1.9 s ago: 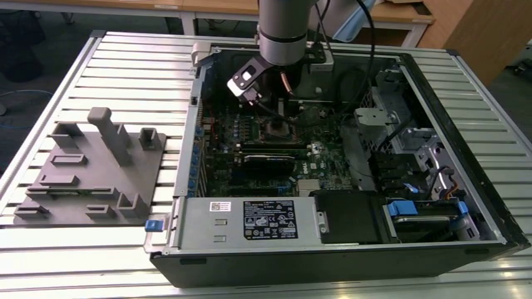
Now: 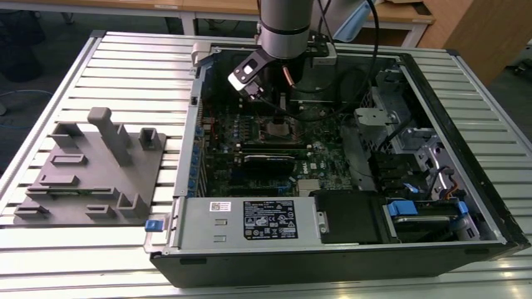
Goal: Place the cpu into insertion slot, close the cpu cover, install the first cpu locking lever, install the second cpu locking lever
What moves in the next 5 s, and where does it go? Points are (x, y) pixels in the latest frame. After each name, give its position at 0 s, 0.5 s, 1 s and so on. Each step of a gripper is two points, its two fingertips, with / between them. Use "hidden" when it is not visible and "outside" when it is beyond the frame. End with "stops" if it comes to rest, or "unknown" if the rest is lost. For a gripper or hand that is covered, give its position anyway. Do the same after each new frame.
gripper: (278, 128)/(278, 128) (279, 128)/(279, 127) (279, 127)/(279, 127) (279, 127)/(279, 127) (279, 126)/(279, 126) (279, 125)/(279, 125) (279, 124)/(279, 124) (279, 122)/(279, 122) (280, 120)/(280, 120) stops

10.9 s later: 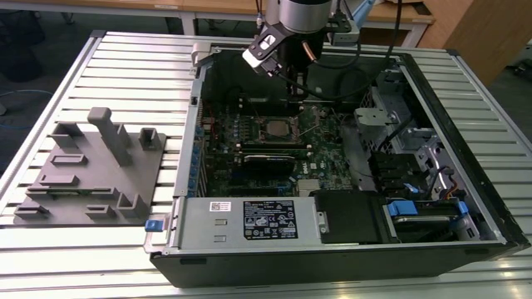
gripper: (291, 114)/(291, 114) (292, 114)/(292, 114) (293, 114)/(293, 114) (297, 114)/(297, 114) (297, 114)/(297, 114) (299, 114)/(299, 114) (302, 114)/(302, 114) (305, 114)/(305, 114) stops

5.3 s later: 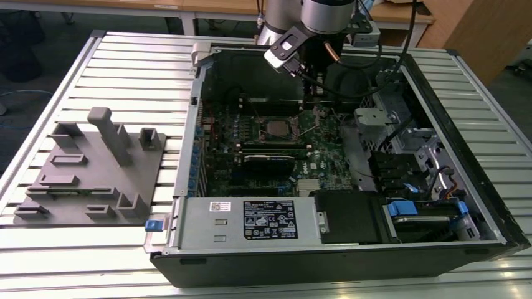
gripper: (307, 114)/(307, 114) (307, 114)/(307, 114) (307, 114)/(307, 114) (307, 114)/(307, 114) (310, 114)/(310, 114) (314, 114)/(314, 114) (317, 114)/(317, 114) (320, 114)/(320, 114) (323, 114)/(323, 114) stops

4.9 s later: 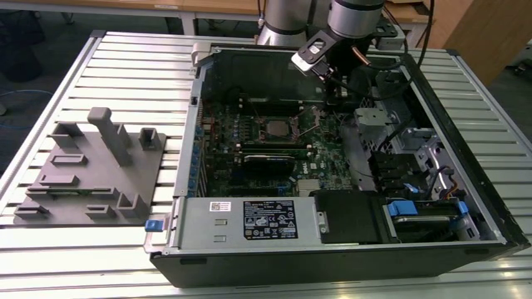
metal CPU socket cover: (308, 120) (308, 120) (308, 120) (308, 120) (307, 120) (302, 118) (296, 117) (291, 118) (278, 127) stops
gripper: (326, 116)/(326, 116) (326, 118)/(326, 118) (325, 121)/(325, 121) (325, 121)/(325, 121) (322, 121)/(322, 121) (316, 121)/(316, 121) (307, 121)/(307, 121) (299, 121)/(299, 121) (296, 121)/(296, 121) (294, 122)/(294, 121) (289, 122)/(289, 122)

